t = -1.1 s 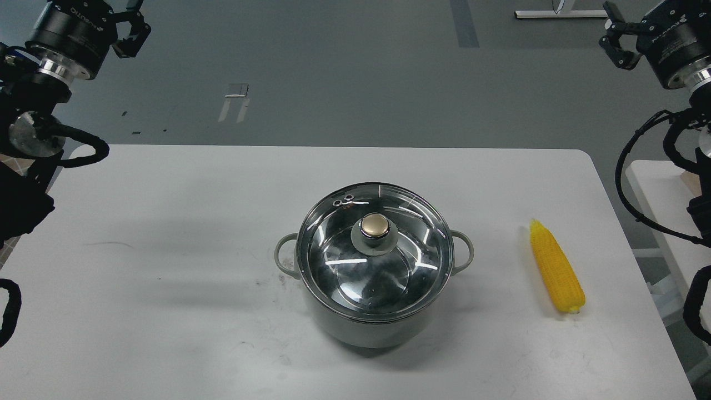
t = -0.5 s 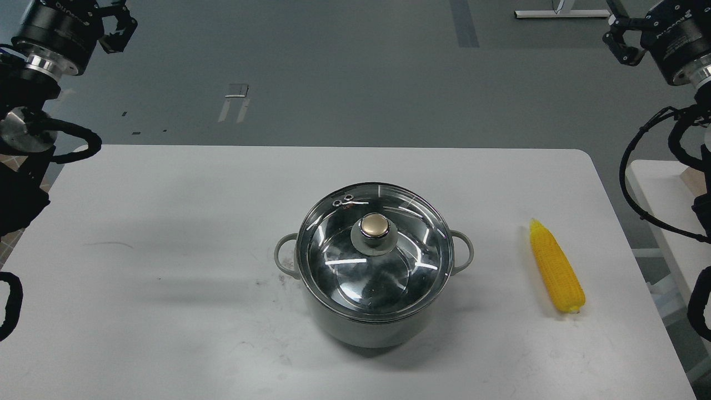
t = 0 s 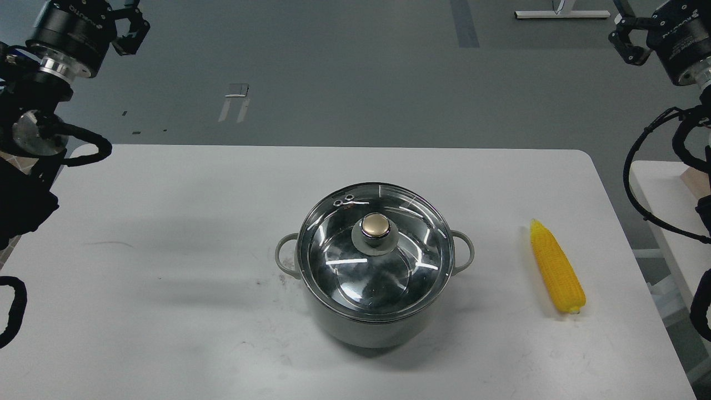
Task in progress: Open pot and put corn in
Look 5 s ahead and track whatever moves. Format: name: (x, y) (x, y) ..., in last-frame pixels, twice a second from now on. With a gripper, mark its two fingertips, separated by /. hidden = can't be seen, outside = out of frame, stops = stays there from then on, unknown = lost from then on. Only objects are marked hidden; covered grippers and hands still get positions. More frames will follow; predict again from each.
glass pot lid with brass knob: (375, 251) (375, 251) (375, 251) (375, 251) (375, 251) (375, 244) (364, 193) (258, 222) (151, 250) (124, 261) (122, 262)
robot's left gripper: outside outside/(285, 12) (395, 177)/(370, 137) (395, 242)/(378, 198) (390, 242)/(379, 214) (389, 234)/(384, 220) (351, 145)/(343, 132) (187, 156)/(177, 147) (125, 228)/(114, 223) (128, 246)/(96, 235) (109, 121)/(68, 120)
robot's right gripper: outside outside outside outside outside outside outside outside/(640, 6) outside/(635, 11) outside/(630, 21) outside/(616, 49)

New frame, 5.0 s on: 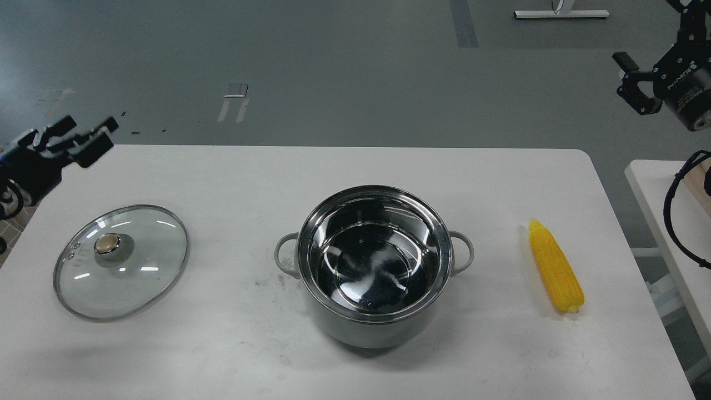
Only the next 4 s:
yellow corn cob: (558, 268) (558, 268) (560, 267) (563, 265) (557, 226) (455, 219) (389, 226) (374, 267) (374, 273)
robot's left gripper: (106, 109)/(65, 110) outside outside outside outside outside outside stops
robot's right gripper: outside/(614, 51) (603, 79)/(617, 115) (554, 206)/(596, 206) (540, 255)/(563, 254) (552, 202)/(552, 202) (408, 139)/(408, 139) (358, 214)/(383, 208) (353, 222)/(387, 213) outside/(441, 15)

